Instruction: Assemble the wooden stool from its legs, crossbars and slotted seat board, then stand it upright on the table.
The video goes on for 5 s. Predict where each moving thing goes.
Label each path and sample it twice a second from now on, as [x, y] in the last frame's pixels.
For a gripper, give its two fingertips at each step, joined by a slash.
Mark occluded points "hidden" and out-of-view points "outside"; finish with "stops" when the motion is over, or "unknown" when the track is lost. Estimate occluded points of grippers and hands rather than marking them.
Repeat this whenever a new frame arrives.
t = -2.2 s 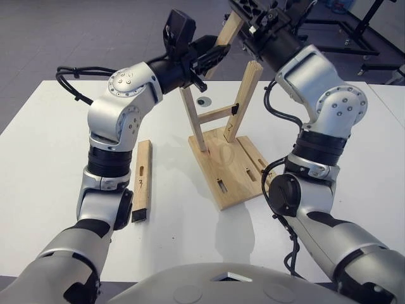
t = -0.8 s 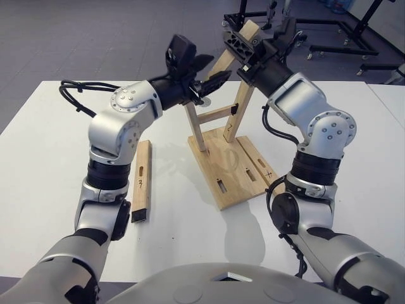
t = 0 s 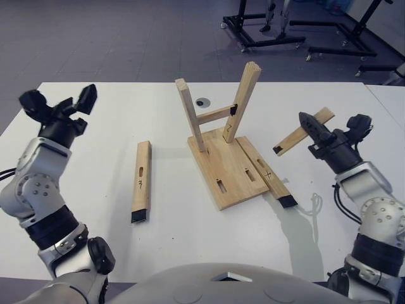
short wooden crossbar: [304, 131] [280, 143] [283, 144] [279, 144] [276, 142] stops
wooden leg marked 4: [265, 171] [265, 171] [265, 171] [266, 169] [266, 165] stops
left gripper: [72, 98]/[94, 85] [96, 104]/[118, 93] [103, 108]/[125, 99] [105, 109]/[128, 99] [108, 110]/[131, 101] [109, 110]/[132, 102] [107, 111]/[130, 102] [105, 111]/[128, 103] [98, 113]/[122, 104] [101, 114]/[124, 105] [94, 124]/[117, 114]
right gripper: [299, 113]/[308, 119] [274, 126]/[282, 130] [276, 127]/[284, 130] [273, 129]/[281, 131] [269, 127]/[277, 127] [266, 126]/[275, 124] [264, 126]/[277, 121] [263, 125]/[280, 117] [274, 64]/[302, 64] [288, 46]/[311, 54] [291, 80]/[311, 84]

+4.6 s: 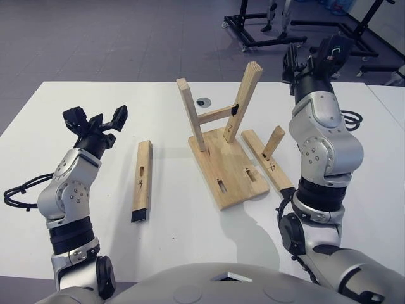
short wooden crossbar: [273, 143] [273, 143] [272, 143] [272, 143] [272, 143] [273, 143] [279, 141] [330, 93] [301, 96] [272, 100] [255, 105]
wooden leg marked 4: [269, 164] [269, 164] [269, 164] [269, 164] [269, 164] [269, 164] [273, 162] [299, 116] [263, 122] [227, 127] [209, 132]
left gripper: [103, 114]/[125, 105] [92, 126]/[115, 116] [81, 139]/[105, 126] [83, 146]/[106, 133] [91, 148]/[114, 135] [91, 144]/[114, 131] [85, 137]/[106, 123] [104, 98]/[112, 93] [141, 103]/[147, 91] [177, 108]/[182, 90] [198, 104]/[198, 85]
right gripper: [290, 44]/[313, 54] [291, 89]/[311, 92] [291, 134]/[309, 130] [275, 162]/[297, 155] [259, 174]/[284, 165] [262, 175]/[283, 166] [272, 173]/[286, 166] [299, 132]/[313, 130] [271, 145]/[282, 140] [243, 158]/[252, 149] [227, 165]/[234, 155]

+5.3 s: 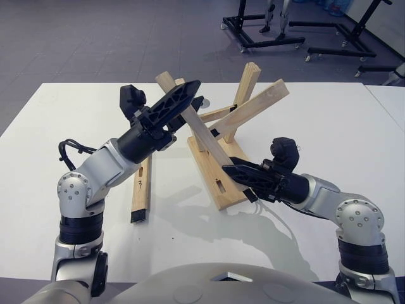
short wooden crossbar: [249, 110] [244, 116] [237, 122] [230, 131] [244, 135] [244, 146] [247, 151] [247, 153] [244, 157] [244, 159] [244, 161]
wooden leg marked 4: [206, 136] [203, 143] [200, 148] [195, 144] [210, 144] [212, 153] [214, 156] [214, 157] [210, 159] stops
left gripper: [204, 97]/[201, 81] [202, 100]/[202, 91] [199, 105]/[204, 103] [203, 111]/[213, 116] [222, 115]/[234, 127] [225, 128]/[235, 141] [229, 136]/[238, 153] [230, 139]/[237, 156] [226, 143]/[233, 160] [213, 147]/[225, 171] [165, 147]/[185, 167]
right gripper: [221, 167]/[230, 157] [221, 170]/[225, 160] [229, 168]/[228, 156] [259, 156]/[258, 145] [262, 156]/[264, 147] [262, 156]/[264, 148] [267, 154]/[270, 148] [273, 154]/[277, 149] [274, 156]/[277, 151] [275, 156]/[278, 151] [282, 155]/[286, 151]

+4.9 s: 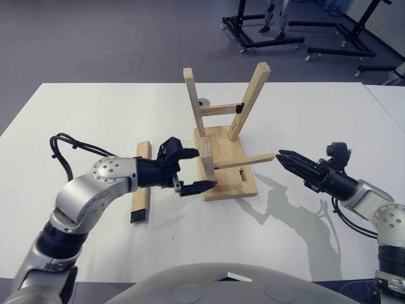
short wooden crossbar: [244, 161] [244, 161] [244, 161] [244, 161] [244, 161] [244, 161] [244, 161] [244, 161] [244, 161] [250, 160] [260, 156]
wooden leg marked 4: [208, 161] [208, 161] [208, 161] [208, 161] [208, 161] [208, 161] [208, 161] [208, 161] [208, 161] [216, 162] [232, 163]
wooden leg marked 3: [142, 181] [142, 181] [142, 181] [141, 181] [136, 178] [132, 145] [185, 65] [217, 53] [233, 58] [226, 62] [201, 67]
left gripper: [201, 152]/[217, 182] [90, 140]/[118, 138] [121, 171]/[146, 171] [127, 185]/[149, 185] [127, 185]/[141, 186] [124, 153]/[138, 153] [177, 70]/[193, 75] [200, 65]/[214, 76] [208, 77]/[223, 92] [210, 87]/[226, 102] [208, 100]/[224, 114]
right gripper: [276, 155]/[279, 151] [295, 155]/[299, 152] [286, 160]/[291, 158] [278, 161]/[285, 159] [281, 160]/[287, 157] [298, 135]/[299, 136] [303, 38]/[280, 53] [307, 3]/[260, 17] [309, 0]/[259, 25] [281, 12]/[245, 43] [226, 34]/[213, 61]

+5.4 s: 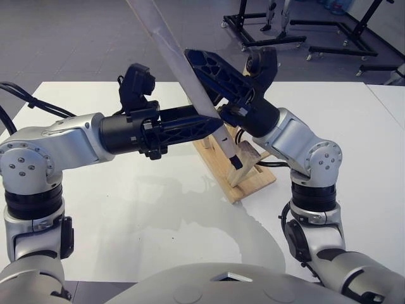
short wooden crossbar: [268, 153] [284, 155] [308, 163] [327, 170] [331, 174] [332, 176] [323, 168] [297, 160] [245, 153] [242, 149] [240, 146]
wooden leg marked 4: [244, 165] [261, 171] [297, 182] [322, 192] [321, 196] [318, 198] [309, 190] [277, 176] [208, 154] [205, 149] [204, 147]
wooden leg marked 3: [182, 71] [164, 72] [177, 105] [186, 129] [184, 127] [182, 127] [182, 128] [183, 130] [178, 134] [165, 142] [161, 139]
stool seat with two legs: [230, 141] [237, 143] [251, 150] [261, 156] [264, 158] [264, 159] [258, 154] [246, 146] [227, 135] [226, 132] [225, 130]
left gripper: [206, 110]/[223, 122] [186, 101]/[198, 110] [191, 130]/[202, 141] [194, 150]/[205, 163] [193, 149]/[205, 161] [192, 148]/[204, 159] [192, 149]/[204, 160] [192, 150]/[204, 161] [187, 153]/[198, 164] [172, 160]/[183, 171] [166, 157]/[177, 173]
right gripper: [185, 50]/[189, 74] [230, 30]/[218, 51] [264, 42]/[250, 60] [304, 48]/[290, 63] [359, 35]/[350, 51] [399, 25]/[394, 42] outside [277, 199]/[298, 179] [245, 184]/[259, 164] [272, 148]/[282, 134] [269, 98]/[264, 87]

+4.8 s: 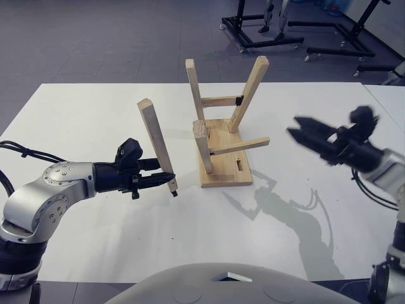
wooden leg marked 3: [158, 146] [166, 132] [172, 131] [176, 130] [179, 128] [178, 119] [178, 117] [182, 121] [184, 124] [185, 126] [187, 118]
left gripper: [164, 163]/[175, 175] [169, 150]/[179, 170] [174, 149]/[184, 169] [177, 149]/[187, 169] [177, 148]/[187, 168] [176, 142]/[186, 162] [177, 141]/[187, 159] [180, 145]/[189, 164] [181, 147]/[190, 166] [181, 145]/[190, 169] [163, 114]/[174, 142]
right gripper: [287, 129]/[294, 117] [248, 63]/[230, 53] [158, 115]/[164, 95] [147, 116]/[154, 100] [156, 114]/[162, 98] [165, 114]/[173, 96] [168, 126]/[177, 103] [160, 126]/[165, 99] [163, 117]/[165, 100] [165, 113]/[167, 99] [169, 96]/[172, 86]

